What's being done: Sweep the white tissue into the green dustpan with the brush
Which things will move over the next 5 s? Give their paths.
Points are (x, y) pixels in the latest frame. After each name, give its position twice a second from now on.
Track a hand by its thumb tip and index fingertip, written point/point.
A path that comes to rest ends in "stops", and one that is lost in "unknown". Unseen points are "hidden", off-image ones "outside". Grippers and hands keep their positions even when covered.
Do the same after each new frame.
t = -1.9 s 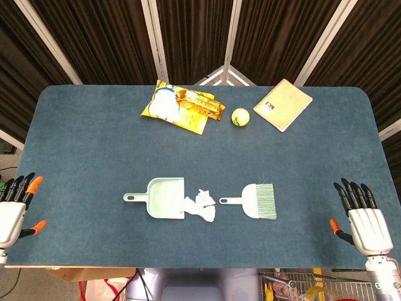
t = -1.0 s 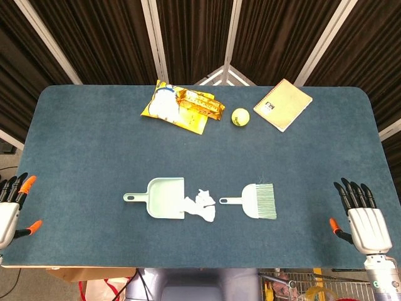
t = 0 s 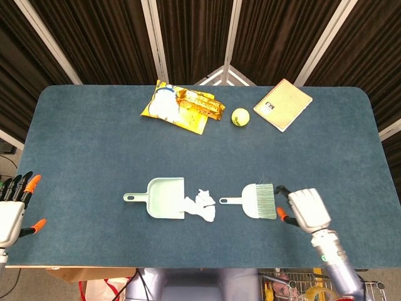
green hand brush: (254, 201) (254, 201) (254, 201) (254, 201) (254, 201) (255, 202) (253, 200) (246, 194) (243, 191) stops
left robot hand: (44, 220)/(39, 176) (44, 220)/(39, 176) (44, 220)/(39, 176) (45, 220)/(40, 177) (46, 220)/(41, 177) (47, 220)/(42, 177) (49, 221)/(45, 177) (58, 220)/(58, 176) (82, 214)/(88, 174) (116, 210)/(127, 180) (127, 209)/(133, 183)
right robot hand: (279, 209)/(276, 189) (244, 216)/(241, 198) (229, 215)/(226, 198) (230, 209)/(226, 192) (232, 206)/(229, 190) (234, 207)/(232, 191) (233, 205)/(231, 190) (229, 199)/(228, 184) (228, 196)/(226, 180) stops

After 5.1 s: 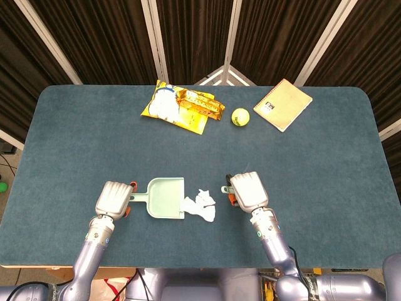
green dustpan: (160, 198) (160, 198) (161, 199) (164, 200) (170, 203) (177, 206) (181, 207) stops
green hand brush: (244, 189) (245, 190) (244, 190) (242, 191) (236, 194) (227, 199) (208, 209) (195, 210) (194, 204) (200, 193) (215, 187)
crumpled white tissue: (201, 206) (201, 206) (201, 206) (201, 206) (201, 206) (201, 207) (195, 210) (187, 213) stops
left robot hand: (129, 209)/(135, 184) (133, 207)/(137, 184) (133, 204)/(137, 187) (136, 203)/(140, 186) (142, 206)/(146, 187) (149, 208)/(153, 190) (153, 209)/(157, 190) (154, 210)/(158, 191) (155, 210)/(159, 191) (155, 211)/(159, 192) (152, 214)/(157, 187)
right robot hand: (231, 194)/(229, 179) (232, 195)/(230, 179) (232, 195)/(230, 179) (231, 196)/(228, 180) (228, 201)/(225, 184) (223, 208)/(218, 190) (205, 219)/(200, 200) (191, 221)/(187, 202) (191, 213)/(187, 194) (198, 200)/(195, 181) (213, 193)/(211, 174)

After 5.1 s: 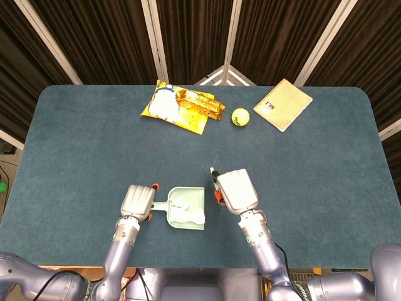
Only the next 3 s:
green hand brush: (219, 186) (232, 178) (253, 171) (254, 175) (237, 181) stops
left robot hand: (151, 215)/(157, 186) (142, 206)/(147, 172) (125, 201)/(129, 166) (118, 204)/(123, 169) (111, 206)/(116, 167) (89, 220)/(93, 175) (61, 233)/(61, 189)
right robot hand: (217, 192)/(214, 173) (233, 184)/(231, 166) (252, 176)/(250, 158) (255, 182)/(249, 161) (250, 192)/(235, 159) (277, 206)/(268, 172) (315, 223)/(311, 187)

